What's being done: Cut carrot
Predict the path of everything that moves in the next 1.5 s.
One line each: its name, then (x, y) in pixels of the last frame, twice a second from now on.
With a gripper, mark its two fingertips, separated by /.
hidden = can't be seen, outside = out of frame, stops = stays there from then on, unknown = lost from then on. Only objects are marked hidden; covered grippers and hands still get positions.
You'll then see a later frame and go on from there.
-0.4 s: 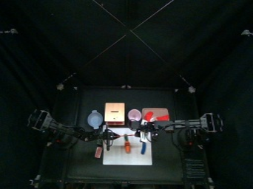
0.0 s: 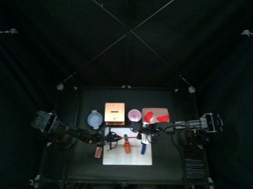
red knife: (131, 138) (132, 146) stops
robot's left gripper: (121, 137)/(121, 141) (123, 145)/(123, 148) stops
robot's right gripper: (137, 138)/(137, 137) (139, 147)/(139, 146) stops

